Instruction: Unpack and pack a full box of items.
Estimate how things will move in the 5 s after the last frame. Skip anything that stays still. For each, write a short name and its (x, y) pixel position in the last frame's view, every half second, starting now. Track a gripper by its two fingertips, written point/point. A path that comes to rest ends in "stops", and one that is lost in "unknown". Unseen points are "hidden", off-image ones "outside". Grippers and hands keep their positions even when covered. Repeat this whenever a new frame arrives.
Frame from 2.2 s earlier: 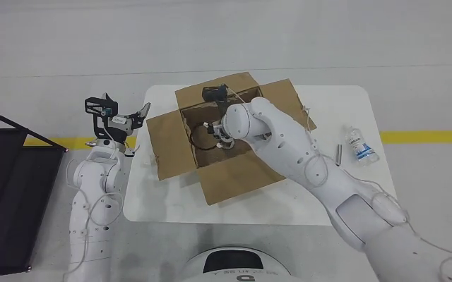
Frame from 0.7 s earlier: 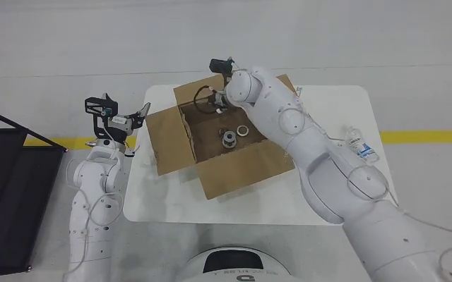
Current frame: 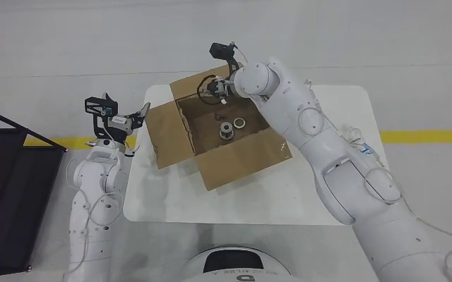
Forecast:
cardboard box: (222, 125) (222, 125) (230, 129) (237, 134) stops
metal pulley: (227, 131) (227, 131) (231, 137) (236, 143) stops
metal ring: (239, 123) (239, 123) (245, 130) (250, 137) (253, 140) stops
small metal bolt: (220, 116) (220, 116) (227, 122) (233, 127) stops
robot's right gripper: (201, 90)/(215, 90) (192, 90)/(226, 92) (215, 120)/(245, 122) (223, 150)/(249, 149) (239, 149)/(260, 140) (280, 147)/(294, 136) (313, 157)/(319, 149) (332, 160)/(354, 166) (331, 166)/(347, 170) (332, 166)/(347, 169) (338, 168)/(339, 168)

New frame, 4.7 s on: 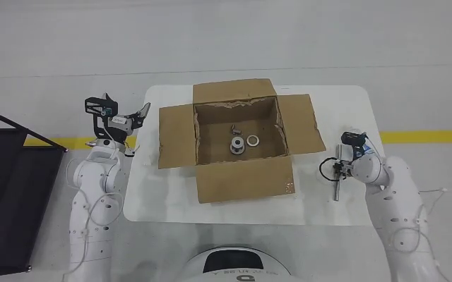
metal rod: (338, 173) (337, 168) (333, 143) (295, 120) (261, 115) (256, 132) (250, 139) (246, 139) stops
robot's right gripper: (332, 166)/(345, 169) (336, 161)/(337, 161) (341, 134)/(342, 134) (286, 108)/(286, 108) (256, 105)/(257, 105) (253, 128)/(253, 127) (254, 130)/(255, 130) (240, 126)/(255, 117) (318, 115)/(342, 110) (347, 126)/(381, 139) (339, 135)/(373, 145)

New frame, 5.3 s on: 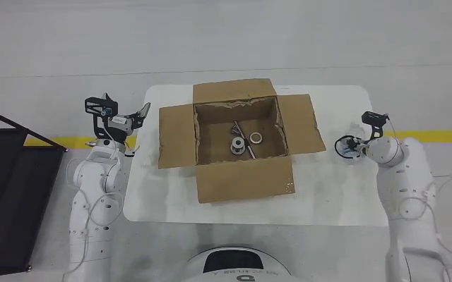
plastic water bottle: (352, 144) (362, 136) (376, 121) (307, 123) (256, 117) (251, 131) (252, 131) (252, 132) (249, 132) stops
robot's right gripper: (341, 140)/(368, 148) (346, 133)/(366, 142) (365, 117)/(378, 124) (293, 128)/(314, 119) (243, 124)/(268, 112) (242, 139)/(262, 124) (245, 135)/(281, 112) (312, 111)/(331, 113) (297, 126)/(303, 134) (311, 113)/(296, 124) (246, 139)/(259, 137)

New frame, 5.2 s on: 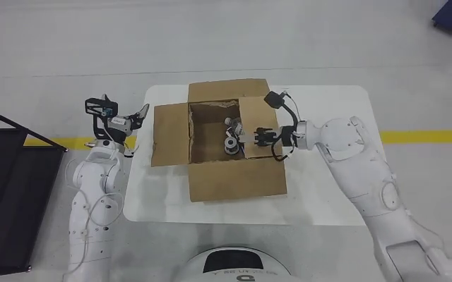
robot's left gripper: (104, 98)/(150, 107) (114, 115)/(148, 135) (131, 103)/(167, 123) (154, 88)/(187, 116) (173, 93)/(200, 123) (168, 88)/(198, 116) (166, 90)/(198, 117) (166, 90)/(198, 117) (159, 92)/(193, 117) stops
robot's right gripper: (238, 139)/(256, 136) (239, 138)/(257, 135) (239, 138)/(257, 135) (239, 138)/(257, 135) (239, 138)/(257, 135) (236, 133)/(258, 134) (238, 130)/(256, 128) (242, 99)/(259, 109) (280, 58)/(291, 84) (261, 59)/(271, 86) (266, 60)/(259, 89)

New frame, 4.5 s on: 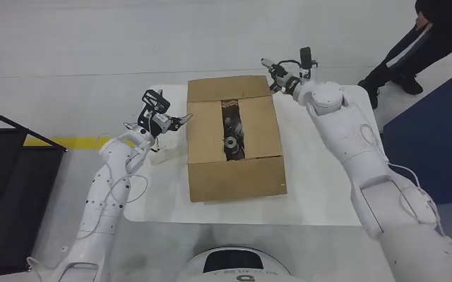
robot's left gripper: (160, 92)/(193, 117) (160, 92)/(194, 118) (161, 103)/(188, 135) (149, 85)/(186, 106) (168, 99)/(198, 122) (177, 105)/(205, 125) (184, 100)/(213, 121) stops
robot's right gripper: (261, 59)/(271, 86) (266, 60)/(259, 89) (260, 63)/(256, 91) (251, 79)/(253, 100) (258, 87)/(259, 98) (228, 95)/(243, 100) (247, 107)/(254, 110) (282, 143)/(293, 148) (272, 158)/(276, 165) (279, 160)/(284, 169) (280, 173)/(275, 179)

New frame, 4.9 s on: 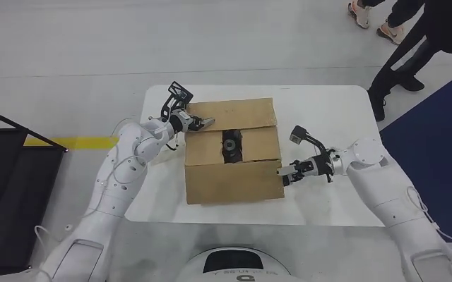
robot's left gripper: (187, 100)/(215, 122) (187, 100)/(215, 122) (165, 90)/(198, 106) (145, 102)/(178, 112) (144, 103)/(177, 112) (142, 116)/(175, 131) (158, 125)/(186, 149) (163, 117)/(192, 141) (154, 111)/(186, 132) (153, 102)/(187, 125) (158, 92)/(193, 120)
robot's right gripper: (278, 172)/(277, 178) (294, 162)/(278, 168) (281, 145)/(273, 148) (267, 122)/(266, 129) (260, 118)/(264, 129) stops

